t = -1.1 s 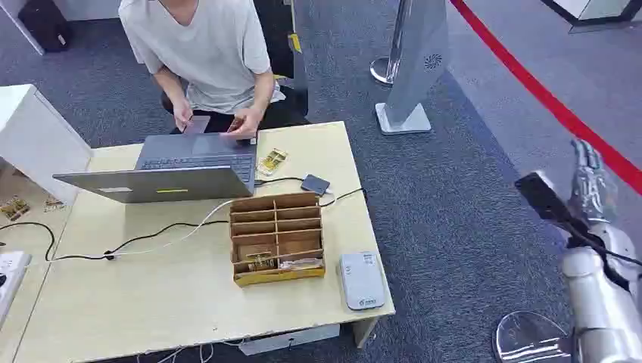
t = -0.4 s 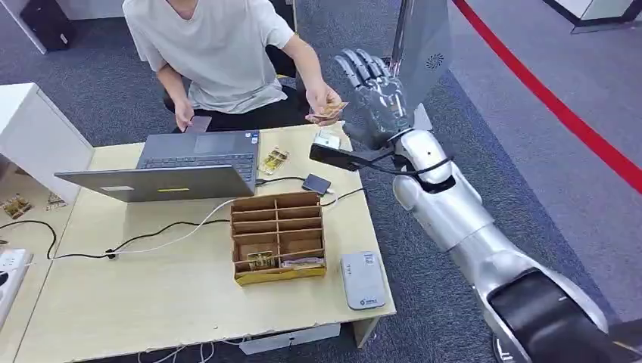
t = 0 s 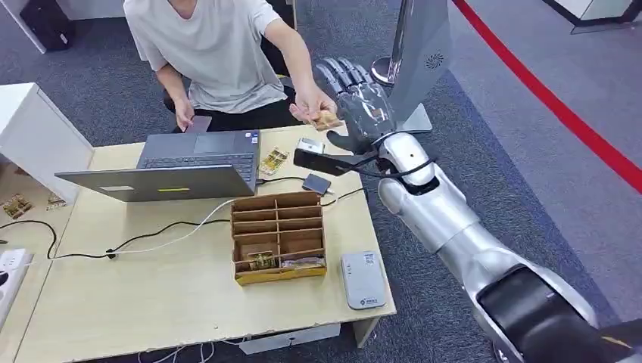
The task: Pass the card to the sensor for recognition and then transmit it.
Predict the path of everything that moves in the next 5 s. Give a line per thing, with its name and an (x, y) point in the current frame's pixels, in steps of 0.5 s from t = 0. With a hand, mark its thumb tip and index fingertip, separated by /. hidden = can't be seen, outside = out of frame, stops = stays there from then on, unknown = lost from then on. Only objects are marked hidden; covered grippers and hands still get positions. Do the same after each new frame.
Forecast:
yellow-brown patterned card: (326, 120) (318, 124) (307, 125) (362, 211) (376, 264) (361, 291) (343, 260) (320, 123) (303, 137) (285, 150) (275, 159)
five-fingered robot hand: (328, 134)/(318, 65) (315, 129)/(309, 106) (308, 129)/(305, 115) (360, 215)/(359, 203) (372, 269)/(370, 258) (357, 296)/(354, 286) (340, 265)/(337, 254) (322, 139)/(318, 124) (320, 197)/(310, 171) (319, 254)/(302, 218) (312, 286)/(292, 245)
human hand on the right: (315, 117)/(330, 117) (308, 122)/(319, 124) (296, 123)/(301, 134) (219, 42)/(214, 41) (186, 10)/(179, 3) (192, 17)/(184, 13) (242, 62)/(234, 73) (325, 108)/(319, 133) (303, 124)/(303, 145) (280, 141)/(287, 156) (266, 152)/(277, 164)

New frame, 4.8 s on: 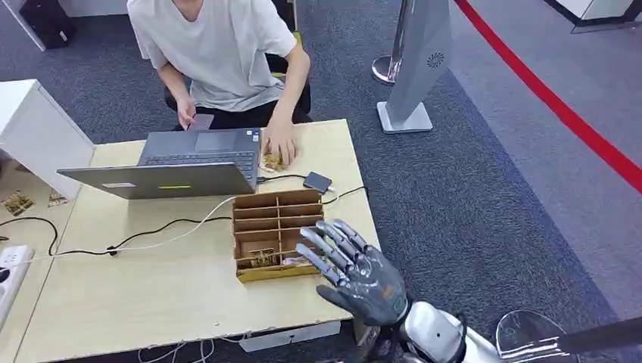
yellow-brown patterned card: (299, 261) hidden hidden hidden hidden (299, 261) (299, 261) (299, 261) (308, 260) (312, 240) (301, 177)
five-fingered robot hand: (318, 289)/(298, 247) (304, 283)/(284, 242) (289, 276)/(269, 238) (286, 273)/(267, 236) (302, 272)/(283, 228) (311, 274)/(293, 226) (312, 282)/(295, 234) (311, 279)/(301, 245) (313, 267)/(311, 252) (318, 245)/(315, 231) (313, 174)/(312, 159)
human hand on the right: (266, 151)/(277, 163) (265, 154)/(278, 165) (265, 156)/(278, 166) (265, 157)/(279, 166) (265, 157)/(279, 166) (265, 157)/(279, 166) (267, 157)/(280, 166) (269, 157)/(281, 166) (270, 157)/(282, 166) (270, 156)/(282, 166) (283, 140)/(282, 157)

